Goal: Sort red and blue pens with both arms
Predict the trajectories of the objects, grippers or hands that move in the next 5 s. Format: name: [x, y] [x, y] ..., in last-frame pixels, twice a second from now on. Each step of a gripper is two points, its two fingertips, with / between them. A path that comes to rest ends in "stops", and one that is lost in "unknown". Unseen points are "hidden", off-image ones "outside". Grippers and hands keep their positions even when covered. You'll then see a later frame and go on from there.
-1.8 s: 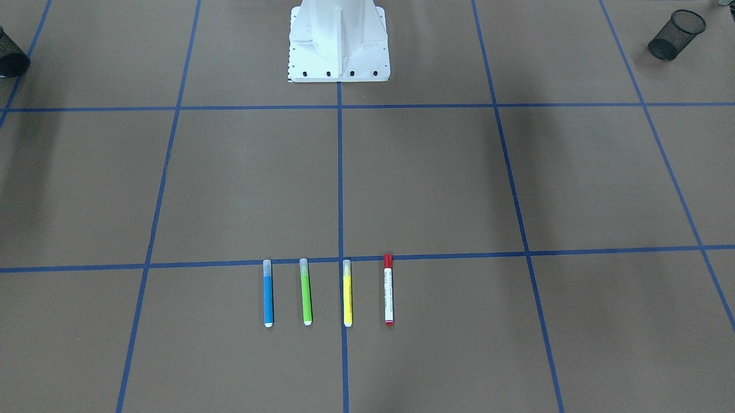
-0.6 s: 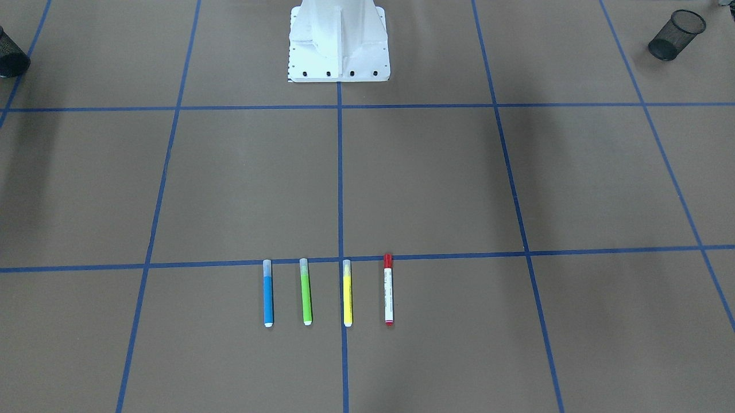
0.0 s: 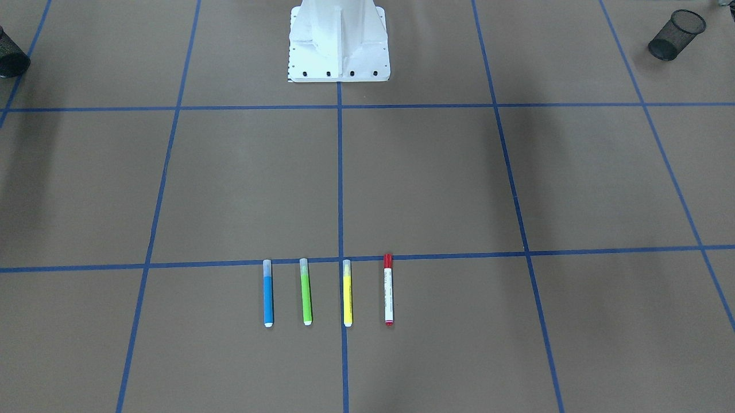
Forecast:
robot's left gripper: outside outside outside outside outside outside [715, 217]/[666, 212] [621, 265]/[572, 254] [508, 278]/[459, 268] [442, 266]/[397, 264] [421, 273]/[379, 274]
robot's right gripper: outside outside outside outside outside outside outside [34, 233]/outside [111, 235]/[60, 242] [146, 232]/[95, 239] [156, 233]/[106, 241]

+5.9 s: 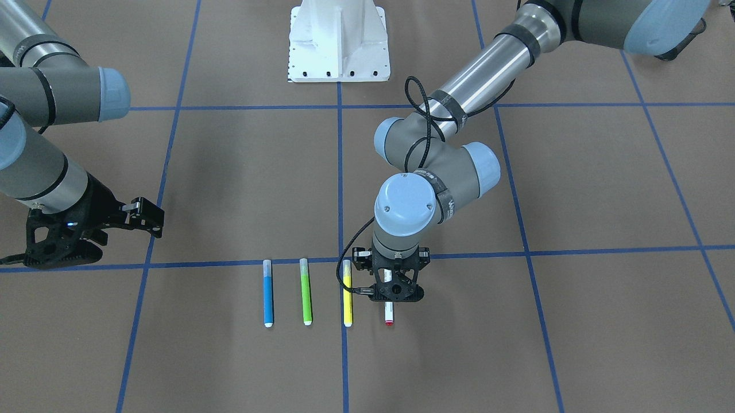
red-capped white marker: [388, 290] [388, 290] [388, 290] [388, 290] [400, 295] [430, 308] [460, 320] [507, 324] [543, 326] stops
robot's left gripper: [399, 271]/[370, 270] [396, 273]/[373, 272] [392, 272]/[375, 271] [390, 272]/[377, 271] [387, 272]/[379, 271] [398, 283]/[390, 283] [452, 292]/[444, 293] [509, 295]/[501, 296] [533, 296]/[525, 297] stops
robot's right gripper: [158, 234]/[108, 241] [157, 235]/[107, 243] [156, 237]/[106, 244] [154, 238]/[104, 245] [153, 238]/[103, 245] [152, 243]/[101, 249] [189, 271]/[139, 277] [247, 288]/[200, 291] [273, 284]/[233, 287] [274, 278]/[243, 283] [279, 274]/[254, 279]

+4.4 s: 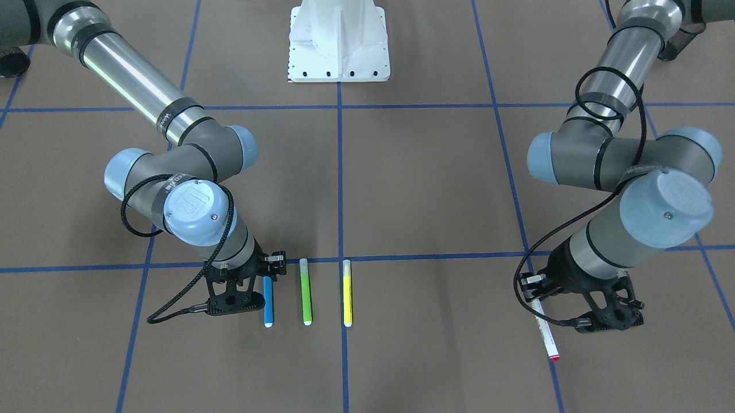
red-capped white marker: [544, 326] [541, 325] [540, 324] [540, 323] [539, 322] [539, 320] [577, 313] [628, 305] [664, 298] hidden hidden
blue pen: [268, 294] [268, 294] [268, 294] [268, 294] [268, 294] [271, 295] [209, 296] [128, 298] [70, 299] hidden hidden
robot's left gripper: [533, 296]/[525, 297] [530, 294]/[522, 295] [529, 293]/[521, 294] [529, 293]/[521, 293] [529, 292]/[521, 293] [529, 291]/[521, 292] [531, 288]/[523, 288] [595, 281]/[586, 282] [668, 258]/[659, 257] [729, 211]/[719, 211] outside
robot's right gripper: [275, 278]/[242, 283] [279, 274]/[253, 279] [279, 273]/[256, 278] [275, 275]/[255, 279] [275, 275]/[258, 279] [272, 277]/[265, 278] [268, 277]/[259, 278] [175, 280]/[166, 281] [44, 263]/[33, 265] outside outside

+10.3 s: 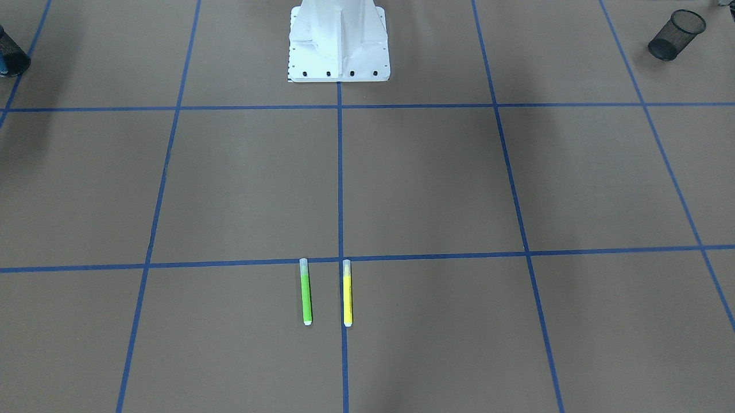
red-capped white marker: hidden hidden hidden hidden hidden [728, 14] [707, 3] [698, 3] [691, 4] [684, 17] [678, 30]
robot's left gripper: outside outside outside outside outside outside outside outside outside outside/[689, 2] outside/[723, 17]

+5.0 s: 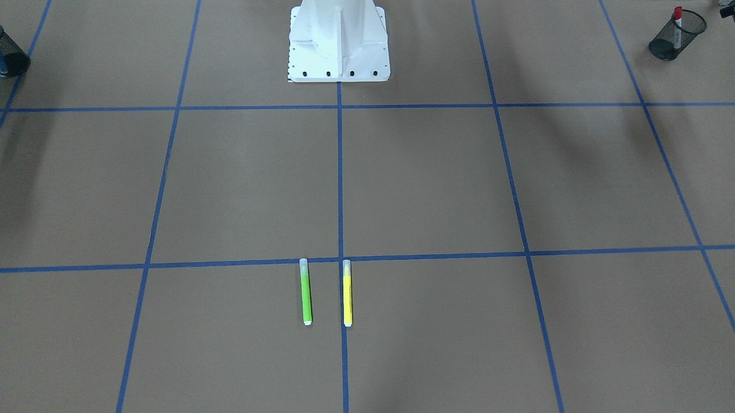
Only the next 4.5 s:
robot's left gripper: outside/[719, 15] outside outside outside outside outside outside stops

